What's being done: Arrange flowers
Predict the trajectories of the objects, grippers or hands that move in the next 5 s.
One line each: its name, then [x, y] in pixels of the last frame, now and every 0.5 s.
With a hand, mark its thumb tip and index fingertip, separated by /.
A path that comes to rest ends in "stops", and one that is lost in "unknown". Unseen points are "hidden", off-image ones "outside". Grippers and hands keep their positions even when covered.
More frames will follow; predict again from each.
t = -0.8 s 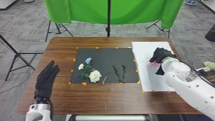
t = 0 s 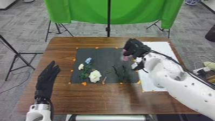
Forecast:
pink lily flower: [126, 55] [103, 65] [103, 70] [103, 72] stops
dark blue flower: hidden [168, 59] [168, 59] hidden hidden [168, 59] [154, 61] [136, 65] [121, 67] stops
right hand: [124, 54]/[124, 50] [101, 64]/[101, 59] [100, 67]/[99, 62] [127, 49]/[129, 42] [152, 45]/[155, 38] [164, 58]/[166, 54] [151, 62]/[153, 59] [132, 64]/[134, 60] [120, 62]/[123, 57] [136, 48]/[142, 40] [152, 57]/[157, 52]

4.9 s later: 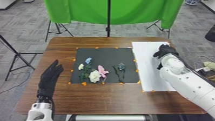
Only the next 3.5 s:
left hand: [63, 69]/[61, 65] [63, 68]/[62, 64] [63, 68]/[62, 64] [63, 68]/[62, 64] [64, 67]/[63, 63] [65, 65]/[65, 62] stops
right hand: [154, 56]/[159, 51] [144, 61]/[149, 57] [134, 66]/[138, 63] [125, 71]/[128, 68] [142, 66]/[148, 61] [159, 61]/[168, 54] [152, 59]/[159, 51] [151, 60]/[156, 53]

